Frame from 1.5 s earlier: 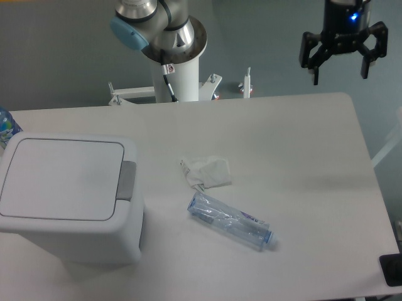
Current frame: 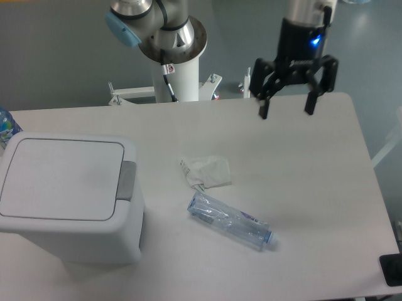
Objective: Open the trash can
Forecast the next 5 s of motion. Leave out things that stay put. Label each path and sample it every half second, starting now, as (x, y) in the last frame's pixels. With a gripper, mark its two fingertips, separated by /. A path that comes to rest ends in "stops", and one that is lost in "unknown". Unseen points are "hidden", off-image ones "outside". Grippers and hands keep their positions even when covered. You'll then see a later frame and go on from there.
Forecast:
white trash can lid: (62, 179) (62, 179) (62, 179) (62, 179) (62, 179) (62, 179) (62, 179) (62, 179) (62, 179) (57, 175) (32, 169)
gripper: (303, 114)/(261, 118) (266, 147)/(221, 150) (226, 169)/(180, 171) (195, 180)/(149, 178) (179, 181)/(133, 178) (174, 187)/(129, 184) stops

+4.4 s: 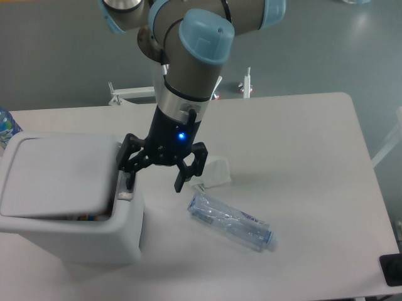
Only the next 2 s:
white trash can lid: (60, 176) (35, 169) (10, 163) stops
gripper: (176, 189)/(131, 187) (175, 189)/(130, 187) (225, 164)/(176, 163) (322, 130)/(273, 138) (371, 105)/(319, 120)

